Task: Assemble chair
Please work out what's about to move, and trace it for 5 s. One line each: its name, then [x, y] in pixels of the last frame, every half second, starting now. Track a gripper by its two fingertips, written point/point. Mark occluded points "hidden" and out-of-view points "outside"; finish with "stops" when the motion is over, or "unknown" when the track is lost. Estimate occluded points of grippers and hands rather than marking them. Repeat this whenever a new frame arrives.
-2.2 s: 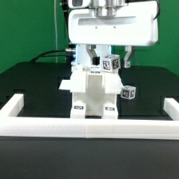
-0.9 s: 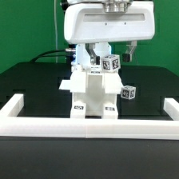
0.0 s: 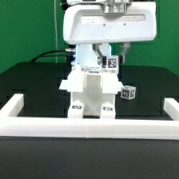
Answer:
white tagged cube nut: [110, 63] [111, 63] [113, 64] [116, 64] [116, 64] [116, 64] [117, 64] [117, 65] [117, 65] stops
white chair assembly: [93, 92] [94, 92] [97, 93] [99, 93] [99, 93] [99, 93] [99, 93] [99, 93] [99, 93] stops
gripper: [105, 64]/[117, 63] [104, 64]/[117, 64] [106, 65]/[117, 65] [108, 65]/[119, 66] [101, 64]/[129, 65] [104, 65]/[134, 64] [104, 66]/[132, 64] [109, 66]/[124, 65] [109, 66]/[121, 65] [109, 66]/[122, 66] [111, 66]/[122, 67]

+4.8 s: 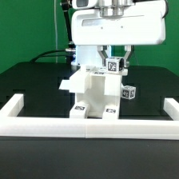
white tagged cube nut: [115, 65] [116, 65] [117, 65] [117, 65] [117, 65] [116, 65] [116, 66] [116, 66] [117, 66] [118, 67] [118, 67]
gripper: [110, 66]/[122, 67] [113, 66]/[122, 67] [106, 66]/[131, 67] [103, 66]/[134, 66] [103, 67]/[131, 65] [105, 67]/[125, 66] [109, 67]/[122, 66] [108, 67]/[121, 67] [110, 68]/[121, 68] [107, 67]/[129, 68] [106, 67]/[136, 66]

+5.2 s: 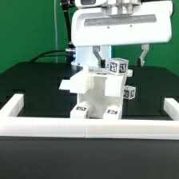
white tagged cube nut: [118, 67] [118, 67] [118, 67] [119, 67] [121, 67] [123, 68] [125, 68] stops
white chair assembly: [100, 94] [100, 94] [100, 94] [100, 94] [102, 94] [104, 95] [106, 95] stops
gripper: [106, 67]/[136, 66] [105, 68]/[134, 67] [108, 68]/[129, 67] [113, 68]/[125, 67] [111, 68]/[125, 68] [117, 69]/[129, 69] [111, 69]/[138, 69] [110, 68]/[141, 68] [113, 69]/[142, 68] [117, 68]/[137, 67] [121, 68]/[133, 68]

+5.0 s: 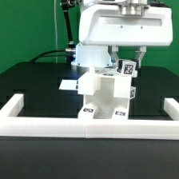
white chair assembly: [106, 95] [107, 95] [107, 95] [108, 95] [109, 95] [109, 95] [109, 95] [109, 95] [109, 96] [109, 96] [111, 95]
gripper: [121, 68]/[133, 68] [119, 68]/[133, 68] [119, 69]/[132, 68] [121, 69]/[131, 68] [116, 69]/[137, 68] [113, 68]/[144, 67] [113, 68]/[143, 67] [120, 68]/[136, 68] [121, 68]/[134, 68] [120, 68]/[134, 68] [124, 69]/[135, 68]

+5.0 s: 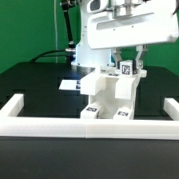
white tagged cube nut: [129, 69] [131, 69] [131, 69] [131, 69] [131, 69] [131, 69] [131, 68] [131, 68] [132, 69] stops
white chair assembly: [111, 95] [112, 95] [112, 95] [111, 95] [111, 95] [112, 95] [115, 94] [117, 94] [119, 94] stops
gripper: [124, 69]/[135, 68] [121, 69]/[143, 68] [118, 69]/[150, 68] [117, 69]/[147, 68] [120, 69]/[141, 69] [124, 69]/[137, 69] [124, 70]/[138, 69] [125, 69]/[138, 68] [126, 68]/[138, 68] [121, 61]/[148, 59] [123, 49]/[150, 44]

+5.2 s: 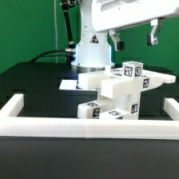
gripper: [123, 49]/[150, 45] [123, 49]/[153, 46] [118, 48]/[148, 44] [120, 51]/[147, 48] [119, 52]/[146, 49] [117, 55]/[142, 52] [114, 59]/[138, 58] [114, 66]/[138, 65] [112, 69]/[136, 68] [113, 78]/[136, 79] [114, 80]/[137, 80]

